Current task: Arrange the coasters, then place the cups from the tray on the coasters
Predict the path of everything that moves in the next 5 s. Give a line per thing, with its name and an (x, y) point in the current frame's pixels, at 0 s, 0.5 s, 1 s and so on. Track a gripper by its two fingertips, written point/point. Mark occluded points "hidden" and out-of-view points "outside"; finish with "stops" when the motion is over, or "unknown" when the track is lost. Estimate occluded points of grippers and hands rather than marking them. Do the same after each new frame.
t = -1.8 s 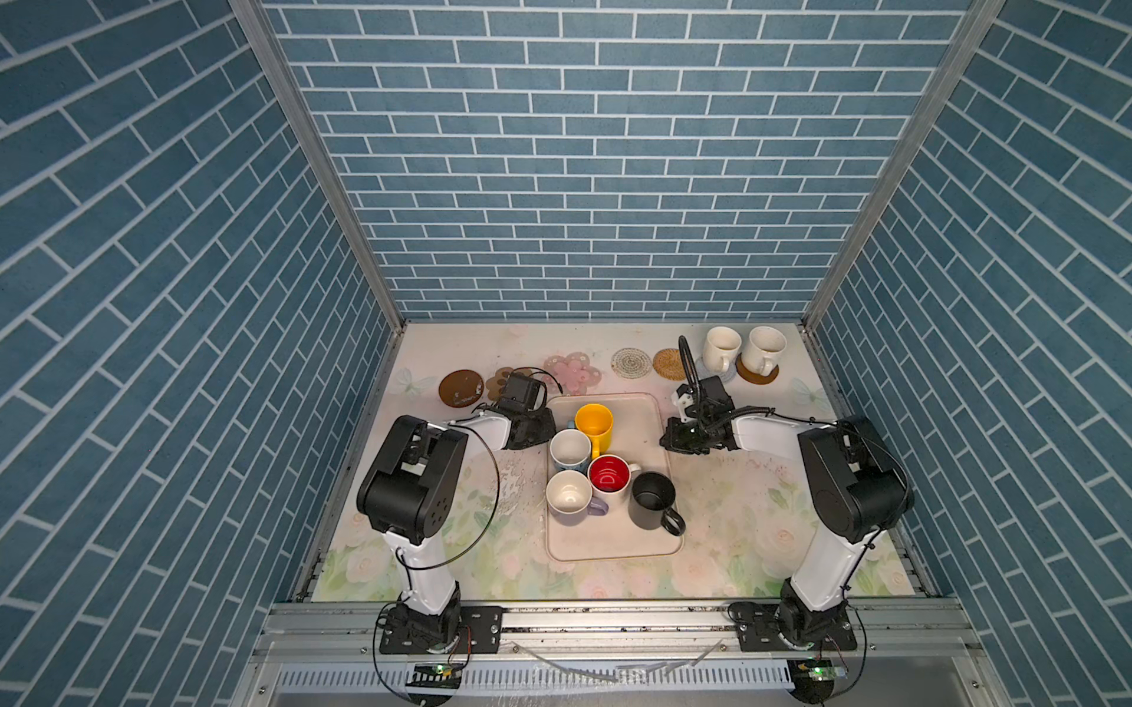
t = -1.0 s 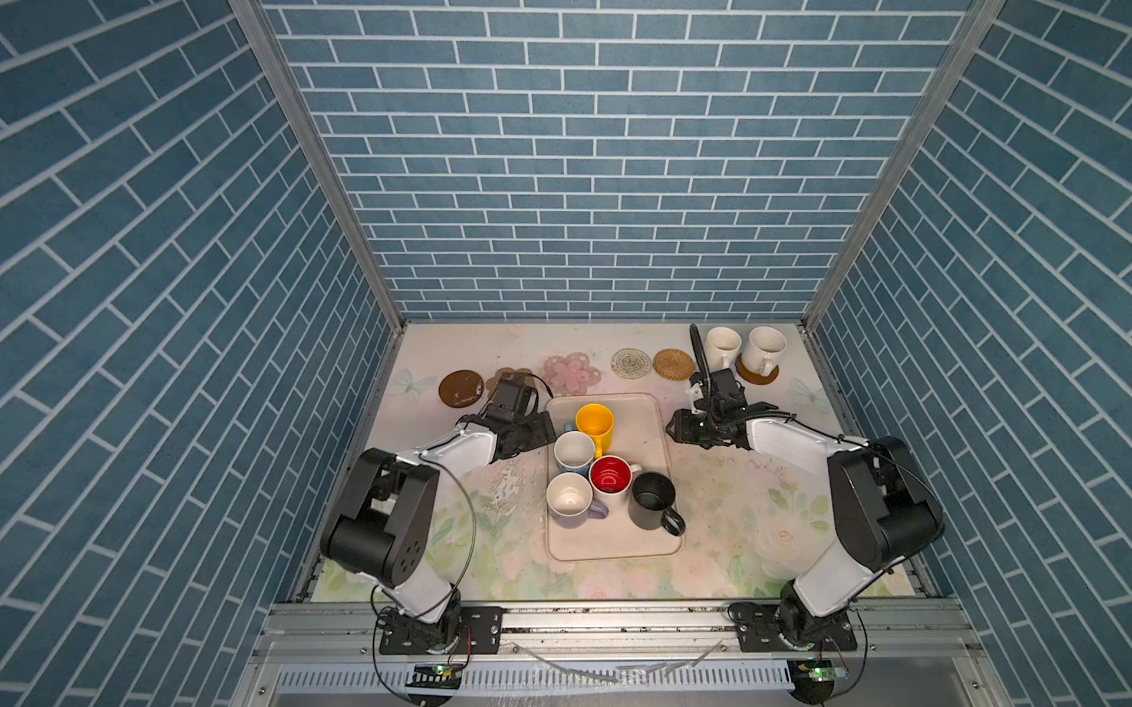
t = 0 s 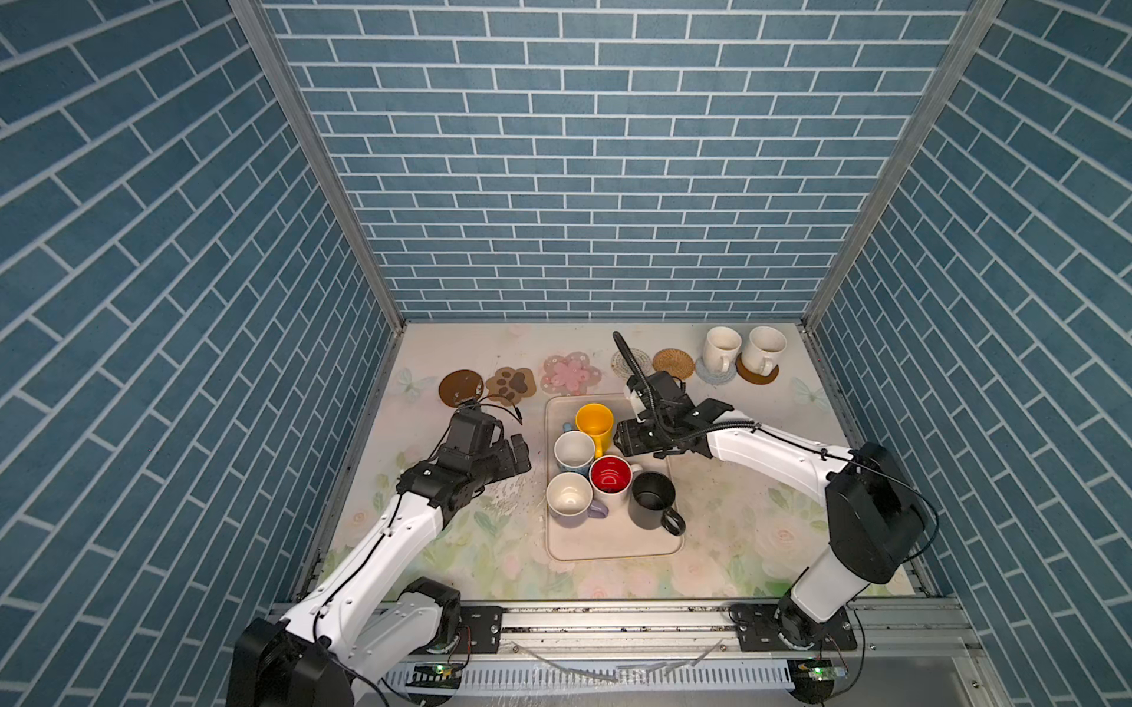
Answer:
yellow mug: (594, 428) (594, 428) (596, 428) (597, 424) (596, 422) (598, 421) (602, 416) (624, 391) (646, 366) (664, 346) (670, 345)
robot's left gripper: (484, 462)/(527, 449) (482, 465)/(526, 452) (482, 468)/(526, 455) (483, 467)/(526, 455) (484, 467)/(527, 455) (484, 468)/(528, 456) (486, 455)/(529, 443) (494, 423)/(538, 414) (519, 393)/(560, 387) (535, 374)/(576, 370) (543, 368)/(583, 366)
robot's right gripper: (615, 442)/(637, 437) (596, 444)/(618, 439) (603, 445)/(619, 441) (610, 443)/(618, 440) (606, 442)/(614, 439) (607, 443)/(613, 441) (611, 442)/(617, 439) (622, 416)/(628, 414) (648, 378)/(654, 377) (668, 362)/(674, 362) (674, 349)/(680, 349)

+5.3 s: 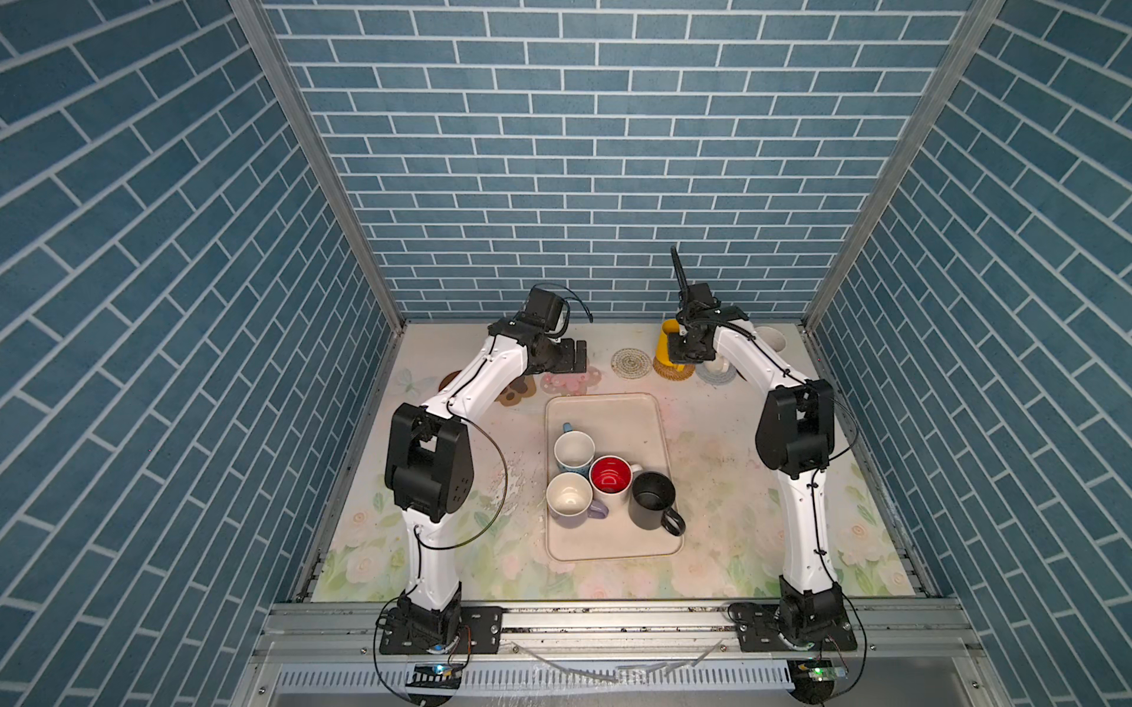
robot's left gripper: (544, 364)/(584, 362) (545, 367)/(584, 366) (544, 368)/(584, 366) (540, 376)/(579, 375) (526, 410)/(553, 409) (508, 465)/(539, 461) (523, 466)/(552, 463) (529, 479)/(556, 477) (536, 478)/(562, 475) (547, 474)/(573, 471) (554, 462)/(580, 459)
robot's right gripper: (676, 356)/(682, 356) (678, 360)/(683, 360) (679, 361)/(684, 361) (672, 358)/(692, 357) (677, 345)/(701, 344) (665, 361)/(690, 358) (661, 387)/(686, 382) (660, 389)/(685, 385) (657, 390)/(682, 385) stops

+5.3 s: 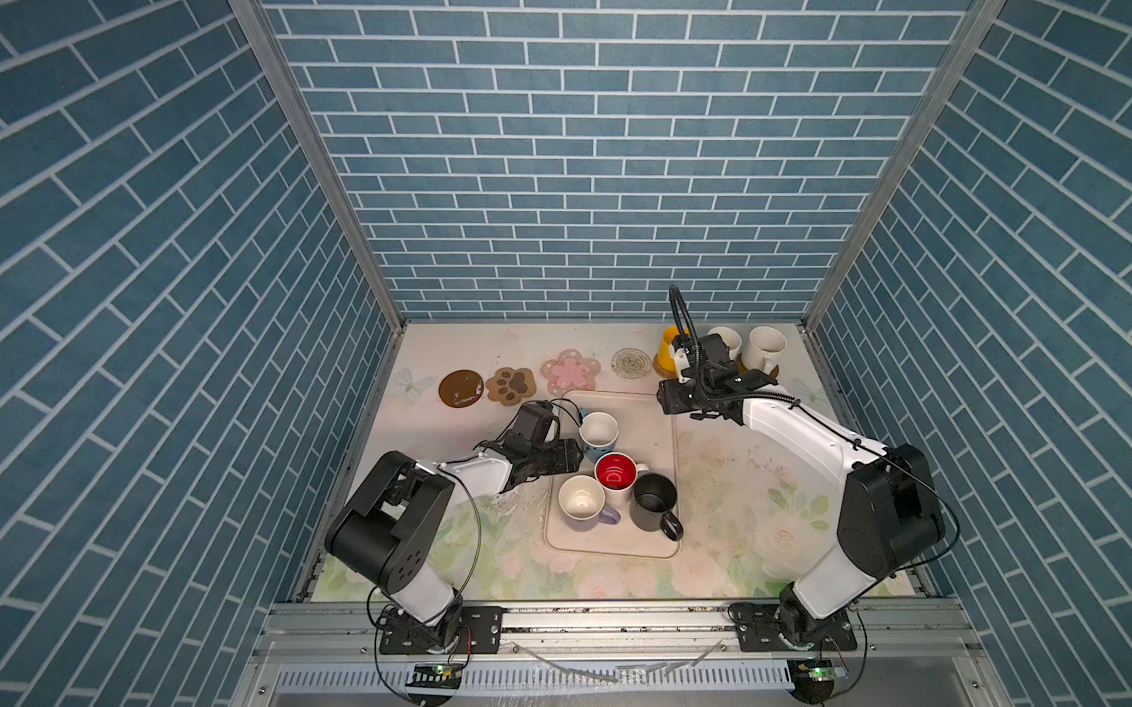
robot's left gripper: (557, 458)/(583, 455) (551, 467)/(572, 465) (548, 474)/(557, 473) (553, 480)/(555, 480) (543, 489)/(553, 488) (515, 459)/(553, 457) (498, 459)/(540, 458) (512, 441)/(548, 442) (532, 417)/(564, 419) (536, 417)/(566, 419) (530, 433)/(559, 434)
robot's right gripper: (657, 397)/(682, 392) (637, 412)/(659, 406) (624, 403)/(645, 398) (616, 405)/(636, 399) (606, 410)/(625, 405) (585, 411)/(603, 405) (570, 417)/(587, 408) (572, 409)/(590, 399) (626, 384)/(648, 377) (647, 412)/(670, 405) (649, 411)/(672, 405)

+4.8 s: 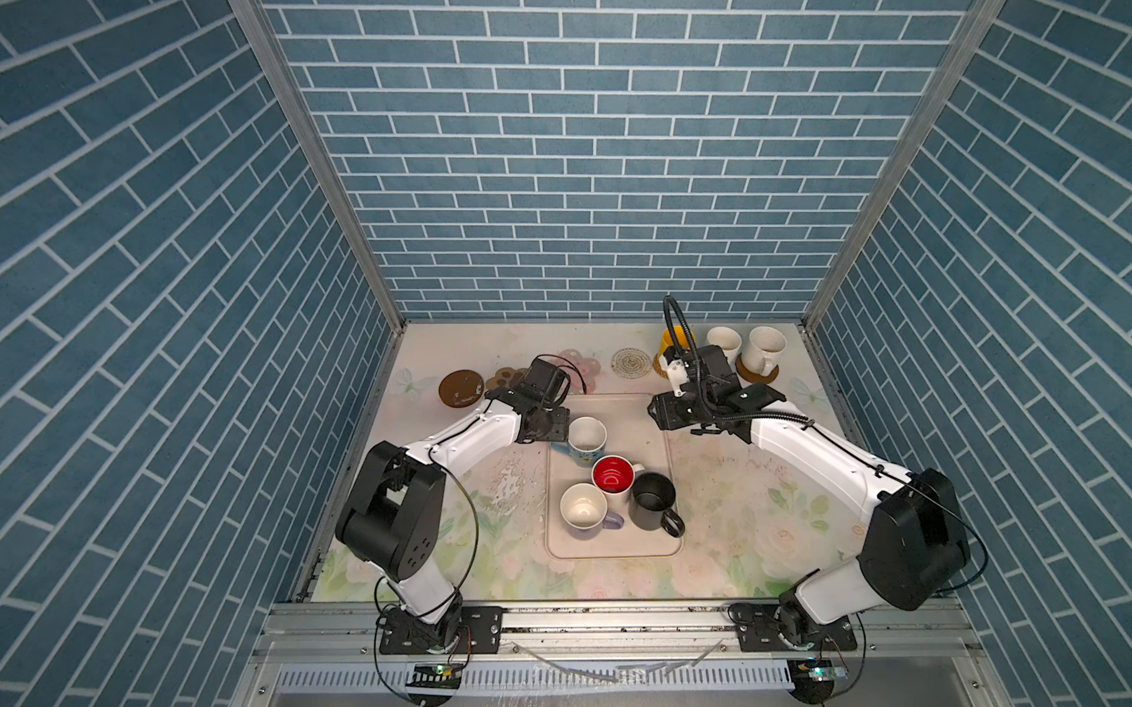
light blue mug: (585, 440) (578, 439) (577, 438) (577, 438) (578, 438) (578, 437) (583, 413) (588, 382) (619, 355) (630, 349) (633, 348)
robot's left gripper: (534, 427)/(563, 428) (527, 443)/(555, 442) (530, 434)/(559, 436) (545, 438)/(569, 443) (550, 448)/(572, 453) (555, 455)/(568, 459) (559, 453)/(565, 455) (569, 415)/(576, 417) (604, 368)/(611, 370) (620, 365)/(626, 367) (624, 360)/(629, 362)
robot's right gripper: (649, 410)/(672, 405) (648, 410)/(672, 405) (649, 410)/(672, 405) (652, 415)/(674, 409) (652, 417)/(674, 412) (651, 415)/(674, 410) (650, 414)/(673, 408) (658, 398)/(681, 396) (677, 385)/(700, 390) (681, 374)/(704, 379) (682, 374)/(704, 379)

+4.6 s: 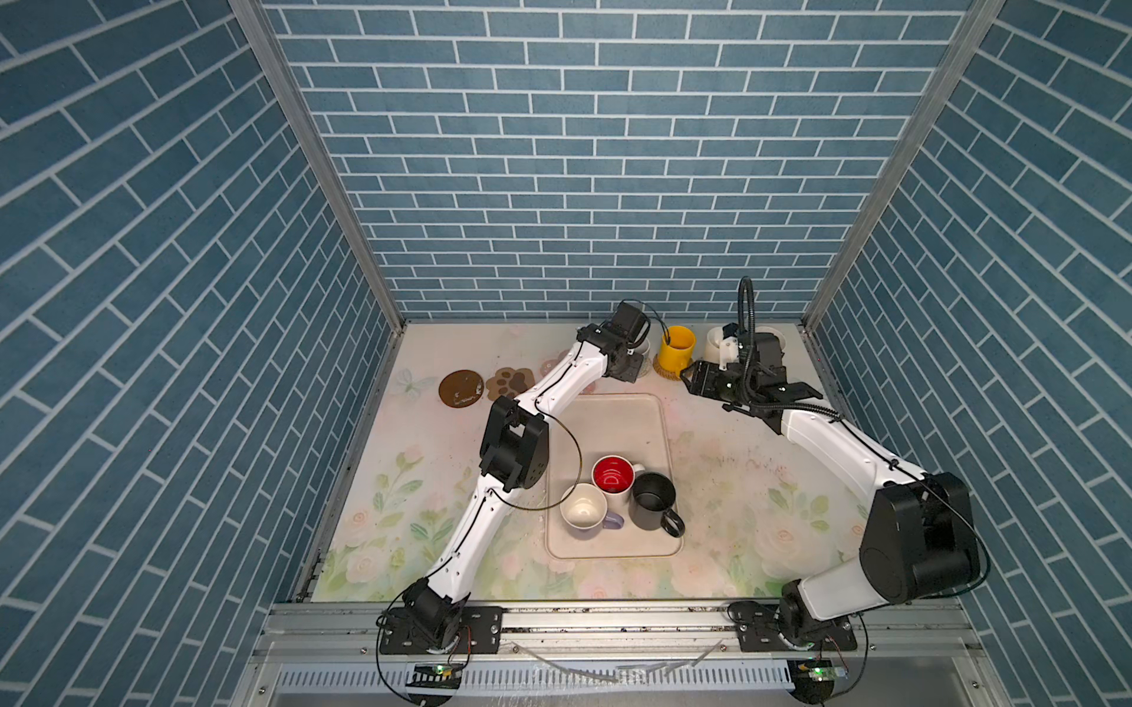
robot's left gripper: (620, 366)/(625, 368) (625, 357)/(630, 359) (626, 359)/(632, 361) (619, 358)/(639, 363) (606, 351)/(643, 361) (568, 364)/(610, 373) (521, 441)/(562, 447) (506, 493)/(543, 498) (519, 519)/(556, 530) (545, 521)/(580, 540) (555, 513)/(590, 532)
robot's right gripper: (681, 373)/(704, 379) (681, 374)/(704, 379) (681, 374)/(703, 379) (681, 374)/(703, 379) (679, 385)/(701, 389) (680, 435)/(703, 437) (677, 485)/(699, 485) (672, 496)/(693, 497) stops

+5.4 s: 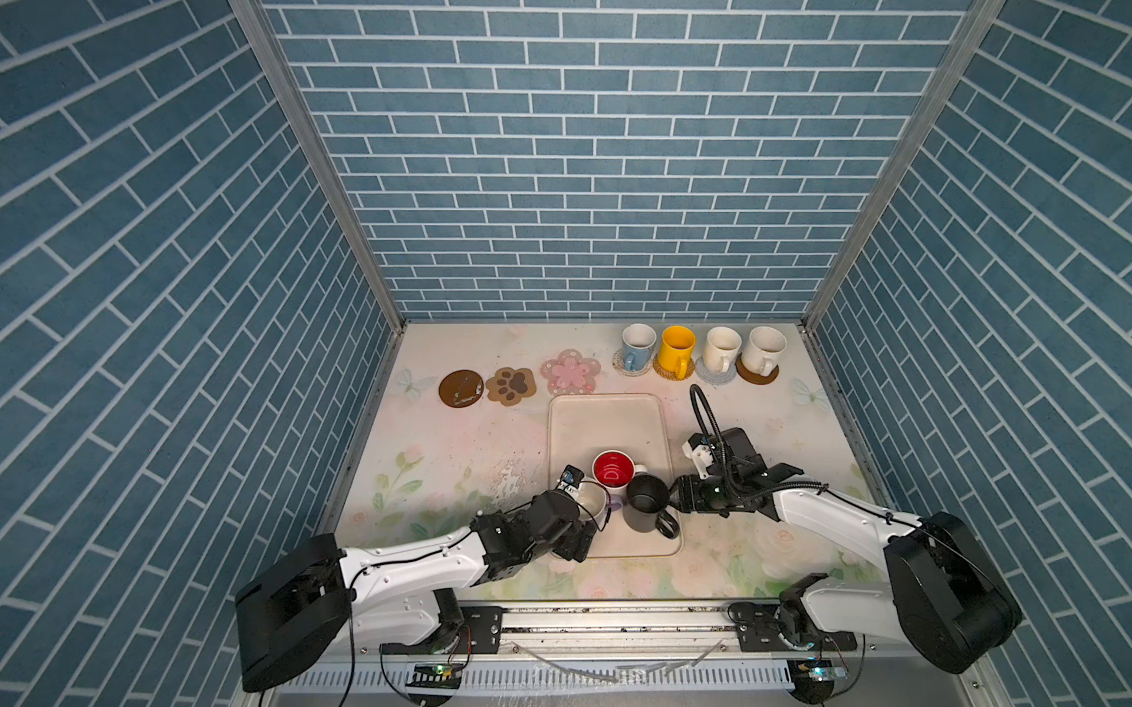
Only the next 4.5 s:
lavender mug: (589, 506) (593, 499) (596, 488) (595, 472) (590, 462) (583, 455) stops
white mug with red interior: (614, 474) (619, 469) (623, 460) (625, 449) stops
robot's left gripper: (561, 509)/(596, 528) (566, 501)/(601, 521) (574, 490)/(609, 510) (575, 472)/(610, 489) (572, 462)/(607, 479) (554, 457)/(590, 470) (531, 456)/(569, 466) (516, 473)/(555, 474) (545, 471)/(589, 469) (567, 473)/(610, 464)
robot's right gripper: (664, 500)/(685, 501) (659, 490)/(679, 491) (656, 485)/(676, 487) (653, 480)/(673, 482) (651, 475)/(671, 476) (651, 473)/(671, 475) (645, 459)/(665, 460) (648, 453)/(669, 455) (670, 447)/(693, 451) (690, 451)/(717, 459)

